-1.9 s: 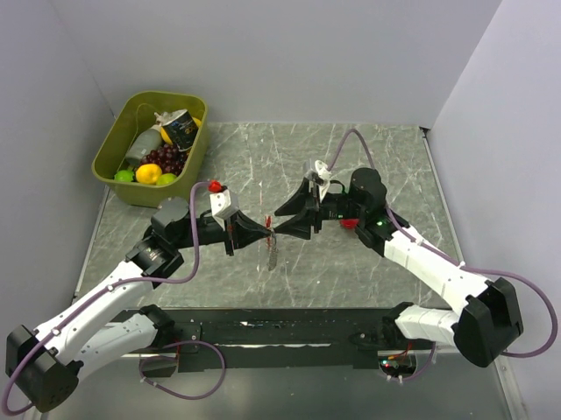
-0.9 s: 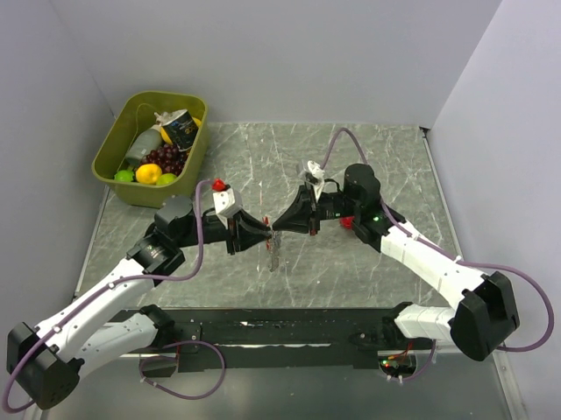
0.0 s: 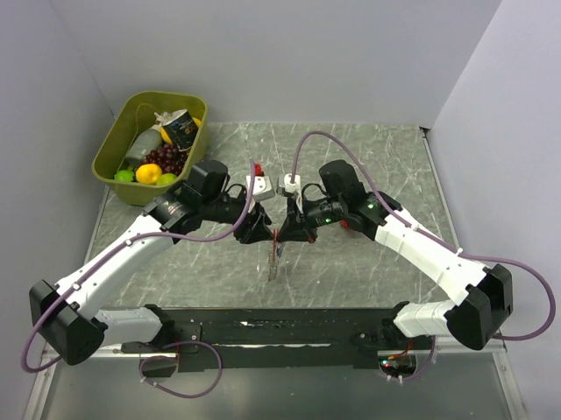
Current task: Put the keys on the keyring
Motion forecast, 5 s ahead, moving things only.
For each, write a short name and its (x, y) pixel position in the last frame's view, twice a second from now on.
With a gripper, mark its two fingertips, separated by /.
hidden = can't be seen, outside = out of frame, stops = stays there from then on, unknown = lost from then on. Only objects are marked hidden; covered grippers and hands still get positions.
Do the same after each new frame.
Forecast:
robot's left gripper: (271, 223)/(274, 237) (273, 226)/(276, 238) (276, 236)/(276, 236) (274, 233)/(274, 233) stops
robot's right gripper: (276, 239)/(276, 239) (275, 237)/(275, 237) (276, 234)/(276, 234) (273, 233)/(274, 229) (281, 228)/(283, 205) (280, 237)/(277, 223) (277, 233)/(277, 233) (277, 234)/(277, 234) (286, 241)/(285, 217) (275, 230)/(275, 219) (278, 230)/(279, 218)

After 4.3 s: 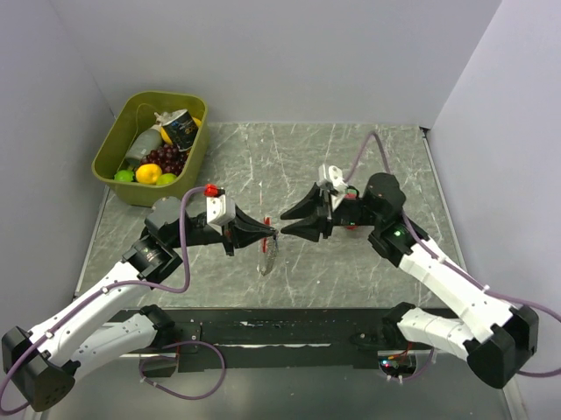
metal keyring with red handle: (268, 247) (271, 247) (270, 247) (270, 248) (271, 246) (271, 247) (270, 246) (271, 247) (272, 248) (278, 241) (289, 241)
robot's left gripper: (274, 231)/(274, 231) (274, 231)/(274, 231) (274, 231)/(274, 231) (274, 230)/(274, 230) (267, 219)/(270, 237) (271, 215)/(274, 232) (270, 220)/(272, 230) (272, 223)/(272, 223) (272, 228)/(272, 228) (277, 223)/(277, 223) (277, 217)/(277, 217)
robot's right gripper: (280, 230)/(280, 217) (275, 228)/(275, 218) (278, 233)/(278, 222) (273, 232)/(273, 232) (273, 231)/(273, 231) (272, 231)/(272, 231) (273, 231)/(273, 231) (274, 231)/(274, 231) (277, 236)/(277, 225) (279, 224)/(279, 223) (281, 225)/(283, 218)

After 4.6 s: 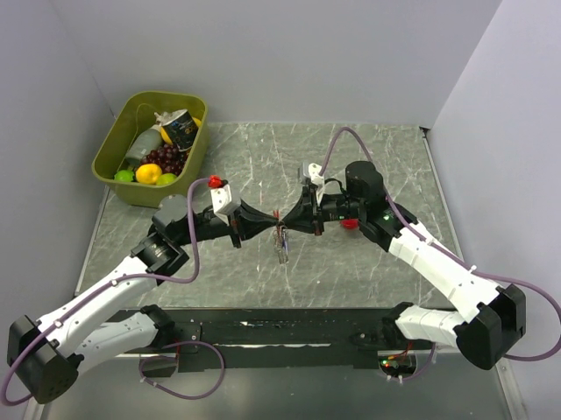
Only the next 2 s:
metal keyring with red handle: (280, 239) (292, 242) (303, 246) (312, 255) (316, 271)
blue-headed key: (286, 244) hidden hidden hidden (304, 276)
robot's left gripper: (278, 220)/(278, 220) (279, 215)/(279, 215) (304, 221)/(304, 221) (291, 253)/(292, 253) (269, 230)/(289, 244)
robot's right gripper: (278, 225)/(278, 225) (288, 220)/(294, 208) (299, 213)/(315, 197) (299, 215)/(317, 198) (302, 212)/(322, 196)

